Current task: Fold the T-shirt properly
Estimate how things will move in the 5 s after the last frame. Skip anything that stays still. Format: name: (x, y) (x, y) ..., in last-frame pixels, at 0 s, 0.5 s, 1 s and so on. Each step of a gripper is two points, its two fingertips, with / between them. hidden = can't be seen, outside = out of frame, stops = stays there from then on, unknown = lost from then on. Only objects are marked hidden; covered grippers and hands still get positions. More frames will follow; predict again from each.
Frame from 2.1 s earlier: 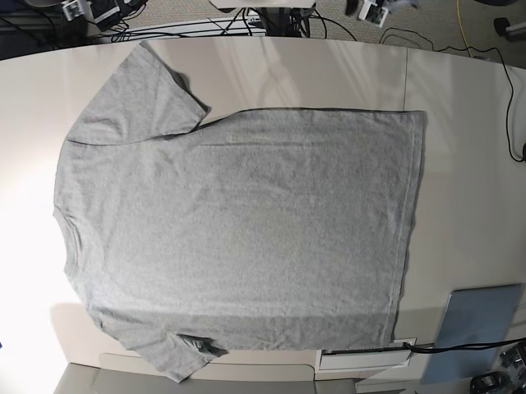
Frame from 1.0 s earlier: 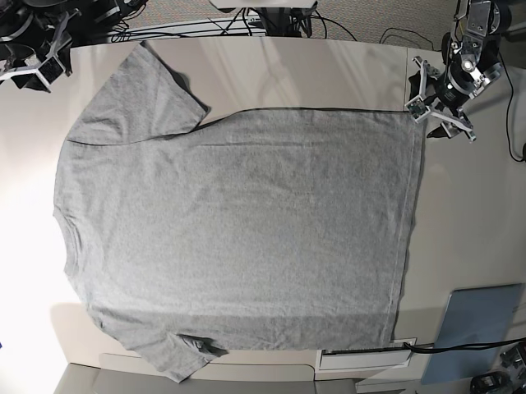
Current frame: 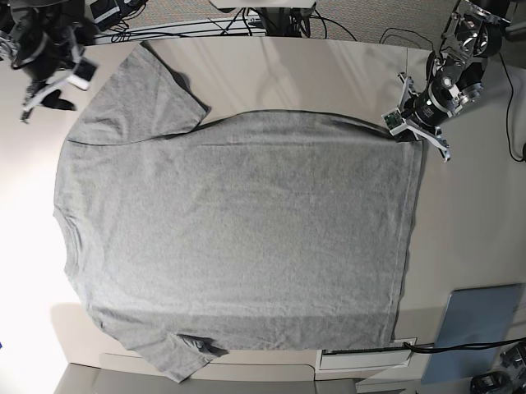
gray T-shirt: (230, 223) (231, 221) (234, 212) (236, 203) (238, 203) (240, 205) (240, 211) (240, 215) (240, 216) (238, 212) (234, 205)
robot's left gripper: (396, 131)/(395, 129) (396, 131)/(395, 129) (396, 131)/(395, 129) (412, 111)/(411, 109) (414, 69)/(413, 67) (417, 114)/(416, 112) (416, 158)/(414, 157) (419, 171)/(418, 170) (428, 176)/(407, 160) (402, 161)/(401, 161) (395, 141)/(395, 141)
robot's right gripper: (77, 83)/(66, 103) (92, 80)/(87, 99) (112, 102)/(110, 117) (100, 83)/(99, 85) (81, 58)/(81, 60) (76, 129)/(75, 131) (98, 175)/(97, 177) (104, 192)/(103, 193) (94, 187)/(81, 200) (90, 168)/(90, 168) (98, 128)/(97, 128)

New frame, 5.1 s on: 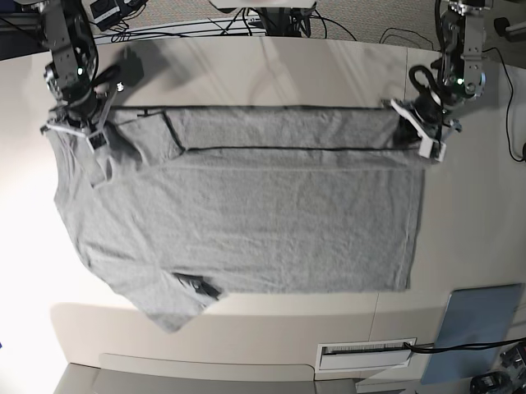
gray T-shirt: (233, 204) (227, 163) (237, 152) (243, 146) stops
robot's left gripper: (393, 136)/(392, 136) (372, 73)/(372, 73) (416, 76)/(416, 76) (442, 167)/(415, 159) (440, 224)/(418, 224) (427, 226)/(405, 227) (413, 228)/(412, 228) (429, 237)/(409, 238) (415, 224)/(409, 224) (412, 222)/(410, 222) (412, 222)/(410, 222)
robot's right gripper: (97, 122)/(97, 122) (92, 77)/(91, 77) (85, 81)/(84, 81) (63, 141)/(50, 147) (84, 170)/(64, 176) (84, 171)/(64, 177) (88, 195)/(69, 201) (110, 213)/(92, 219) (108, 211)/(90, 218) (119, 247)/(102, 253) (114, 226)/(99, 232)

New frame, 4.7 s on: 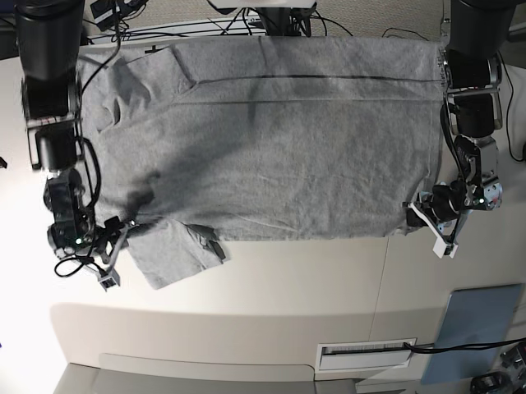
gray T-shirt: (244, 146) (244, 146) (244, 146) (245, 141) (247, 114) (243, 99) stops
robot's left gripper: (412, 222)/(410, 222) (412, 222)/(410, 222) (410, 223)/(408, 223) (425, 227)/(423, 227) (448, 171)/(446, 171) (444, 116)/(442, 116) (454, 129)/(431, 124) (460, 134)/(437, 129) stops
robot's right gripper: (121, 236)/(105, 243) (116, 221)/(102, 227) (116, 222)/(115, 222) (81, 221)/(80, 221) (68, 161)/(67, 161) (72, 99)/(71, 100) (81, 97)/(65, 104) (90, 160)/(75, 161) (129, 153)/(120, 155) (134, 156)/(133, 156) (163, 71)/(162, 72)

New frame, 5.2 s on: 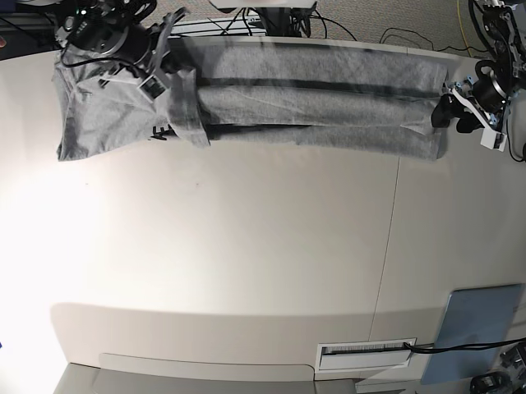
gray T-shirt: (247, 96) (247, 96) (247, 96) (252, 96) (259, 98) (255, 100) (223, 98) stops
robot's left gripper: (458, 133)/(436, 128) (458, 133)/(436, 128) (456, 125)/(434, 122) (438, 114)/(424, 112) (458, 136)/(455, 136) (365, 114)/(362, 112) (266, 108)/(262, 105) (264, 126)/(243, 106) (297, 108)/(297, 108) (256, 141)/(255, 141) (257, 152)/(236, 131)
robot's right gripper: (178, 57)/(177, 58) (182, 47)/(171, 57) (127, 98)/(114, 105) (120, 102)/(107, 109) (120, 106)/(107, 113) (93, 121)/(79, 127) (66, 128)/(52, 132) (66, 128)/(52, 132) (66, 128)/(52, 132) (66, 128)/(52, 132) (77, 102)/(52, 110)

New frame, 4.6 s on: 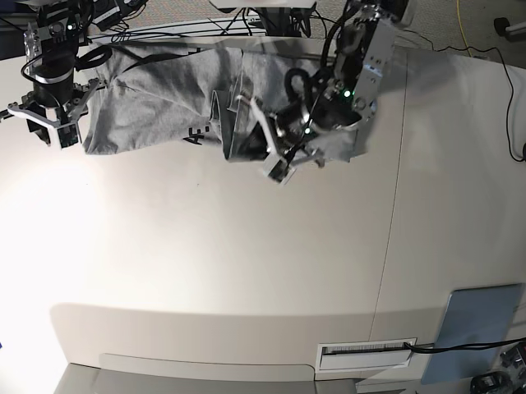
gray T-shirt: (223, 100) (223, 100) (223, 100) (224, 100) (225, 101) (200, 105) (170, 108) (194, 109) (213, 109) stops
robot's left gripper: (245, 156)/(244, 156) (261, 155)/(239, 133) (273, 168)/(251, 148) (273, 168)/(251, 147) (275, 168)/(252, 148) (283, 150)/(260, 130) (293, 132)/(271, 115) (281, 128)/(259, 113) (281, 128)/(259, 113) (285, 129)/(263, 113) (269, 133)/(247, 108)
robot's right gripper: (66, 129)/(51, 133) (82, 94)/(58, 101) (97, 87)/(80, 88) (119, 82)/(104, 83) (139, 90)/(127, 92) (87, 112)/(85, 112) (110, 136)/(107, 137) (239, 113)/(236, 115) (260, 99)/(258, 102) (274, 86)/(258, 109) (124, 144)/(100, 153)

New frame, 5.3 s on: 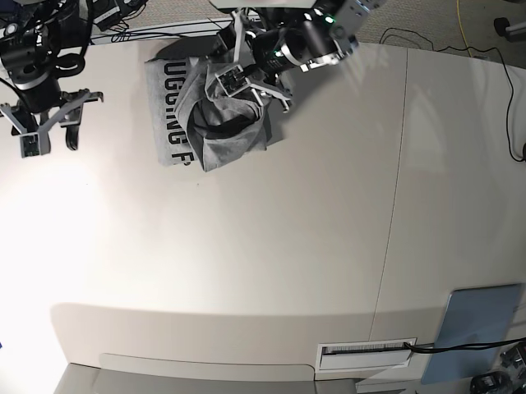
gray T-shirt: (210, 108) (213, 108) (258, 93) (263, 94) (263, 94) (273, 93) (277, 93) (277, 93) (275, 99) (270, 108) (266, 118)
robot's left gripper: (224, 93)/(206, 65) (262, 85)/(260, 83) (336, 104)/(309, 79) (334, 156)/(304, 131) (309, 126)/(285, 99) (325, 73)/(324, 72) (369, 89)/(354, 67) (318, 45)/(318, 44) (342, 137)/(341, 136) (350, 181)/(349, 181) (336, 103)/(335, 103)
robot's right gripper: (80, 138)/(57, 141) (80, 130)/(57, 133) (81, 130)/(58, 133) (86, 130)/(63, 134) (84, 127)/(61, 131) (84, 127)/(61, 131) (86, 128)/(62, 132) (87, 129)/(64, 133) (87, 130)/(64, 134) (140, 140)/(137, 141) (190, 122)/(189, 123)

